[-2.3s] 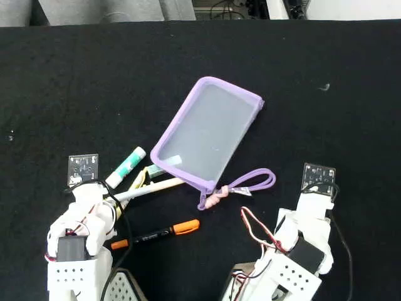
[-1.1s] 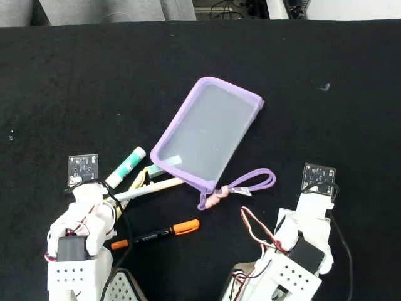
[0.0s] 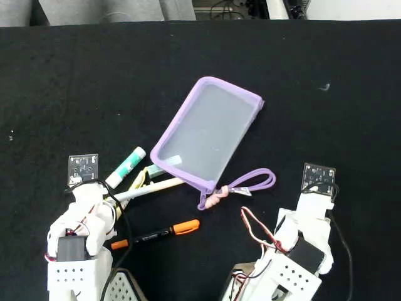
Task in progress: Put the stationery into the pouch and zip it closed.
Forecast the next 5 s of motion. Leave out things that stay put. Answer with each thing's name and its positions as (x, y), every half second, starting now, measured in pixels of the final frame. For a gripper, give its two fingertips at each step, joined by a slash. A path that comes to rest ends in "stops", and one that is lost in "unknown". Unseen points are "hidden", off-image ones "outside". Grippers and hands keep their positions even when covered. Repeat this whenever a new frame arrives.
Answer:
purple mesh zipper pouch: (207, 133) (207, 133) (207, 133) (207, 133) (207, 133) (207, 133) (207, 133) (207, 133) (208, 131) (212, 125) (217, 119)
right gripper: (302, 202)/(307, 203) (302, 202)/(307, 203) (302, 202)/(307, 203) (302, 202)/(307, 203) (298, 201)/(303, 201) (273, 191)/(279, 189) (241, 196)/(254, 184) (217, 200)/(233, 181) (209, 202)/(223, 182) (210, 197)/(223, 177) (212, 191)/(225, 173)

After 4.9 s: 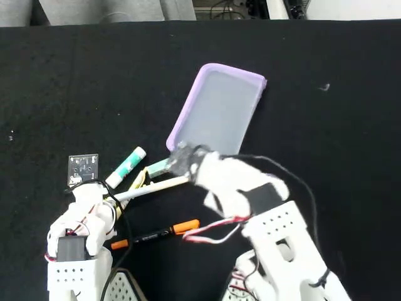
purple mesh zipper pouch: (217, 119) (217, 118) (217, 116) (217, 108) (217, 102) (204, 89) (201, 88) (202, 90) (200, 100) (200, 108) (202, 112)
left gripper: (89, 193)/(94, 193) (89, 193)/(94, 193) (89, 193)/(94, 193) (89, 193)/(94, 193) (89, 193)/(94, 193) (89, 193)/(94, 193) (89, 193)/(94, 193) (89, 193)/(94, 193) (93, 167)/(98, 167) (139, 135)/(143, 136) (151, 132)/(154, 133)
right gripper: (212, 191)/(225, 172) (213, 191)/(225, 175) (215, 189)/(224, 175) (217, 177)/(222, 171) (214, 161)/(217, 158) (199, 132)/(203, 129) (197, 124)/(200, 121) (198, 122)/(202, 119) (210, 127)/(214, 123) (216, 133)/(220, 130) (220, 137)/(224, 133)

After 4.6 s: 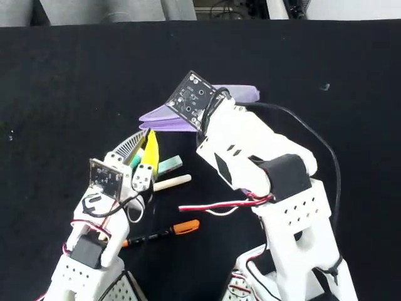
purple mesh zipper pouch: (200, 109) (202, 112) (203, 119) (204, 119) (206, 119) (209, 119) (219, 121) (232, 126) (234, 122) (212, 93) (203, 94)
left gripper: (148, 129)/(152, 130) (151, 132)/(155, 134) (150, 123)/(155, 125) (145, 119)/(151, 120) (138, 114)/(146, 115) (134, 111)/(151, 114) (154, 114)/(173, 119) (180, 123)/(201, 129) (185, 123)/(205, 129) (93, 111)/(114, 111) (88, 119)/(110, 120)
right gripper: (217, 135)/(221, 131) (221, 137)/(224, 134) (223, 146)/(227, 142) (225, 148)/(228, 144) (225, 151)/(229, 147) (227, 152)/(231, 149) (234, 141)/(238, 137) (234, 122)/(239, 118) (215, 109)/(219, 105) (194, 135)/(198, 131) (190, 149)/(194, 145)

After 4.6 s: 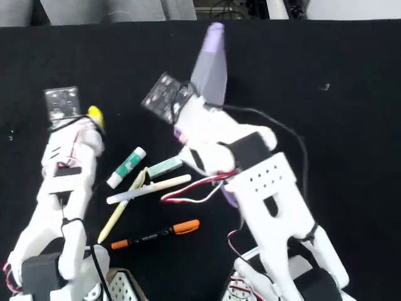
purple mesh zipper pouch: (206, 87) (202, 95) (199, 104) (196, 112) (198, 111) (201, 111) (202, 112) (200, 112) (199, 111) stops
left gripper: (70, 108)/(92, 107) (93, 122)/(115, 123) (115, 135)/(137, 139) (135, 146)/(158, 152) (145, 145)/(169, 156) (152, 144)/(177, 157) (154, 145)/(179, 159) (151, 147)/(176, 164) (151, 149)/(177, 164) (153, 150)/(179, 162) (151, 151)/(177, 159)
right gripper: (190, 142)/(194, 138) (191, 151)/(194, 147) (191, 161)/(195, 157) (192, 168)/(196, 164) (193, 166)/(197, 163) (194, 166)/(197, 162) (190, 169)/(193, 166) (187, 168)/(191, 164) (190, 164)/(194, 160) stops

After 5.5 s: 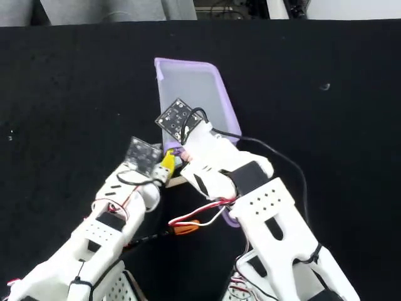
purple mesh zipper pouch: (195, 104) (195, 102) (195, 108) (192, 108) (201, 112) (203, 110) (206, 104) (210, 101) (208, 98) (158, 89) (56, 86)
left gripper: (160, 144)/(172, 149) (157, 140)/(162, 143) (148, 134)/(153, 137) (145, 134)/(150, 137) (152, 136)/(170, 146) (157, 131)/(176, 141) (166, 115)/(183, 122) (171, 105)/(180, 109) (170, 98)/(174, 100) (116, 85)/(120, 87) (44, 70)/(49, 71)
right gripper: (191, 162)/(195, 158) (192, 164)/(196, 160) (228, 153)/(232, 150) (242, 152)/(247, 149) (244, 152)/(248, 149) (244, 152)/(249, 149) (244, 152)/(249, 149) (244, 152)/(250, 148) (247, 153)/(261, 144) (248, 161)/(271, 144) (209, 178)/(229, 157)

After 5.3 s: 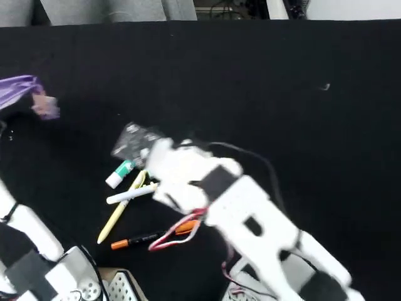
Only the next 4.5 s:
purple mesh zipper pouch: (0, 97) (0, 112) (0, 107) (13, 102) (81, 89) (64, 88) (27, 90) (13, 90) stops
white pen: (149, 189) (149, 189) hidden hidden (174, 160) hidden hidden (167, 158) (165, 158) hidden
yellow pen: (123, 205) (122, 205) (110, 213) (101, 219) stops
right gripper: (162, 188)/(176, 165) (134, 204)/(144, 179) (142, 189)/(148, 175) (151, 175)/(155, 169) (168, 163)/(173, 159) (167, 157)/(173, 152) (161, 152)/(168, 147) (158, 153)/(168, 146) (158, 154)/(167, 148) (160, 143)/(166, 139)

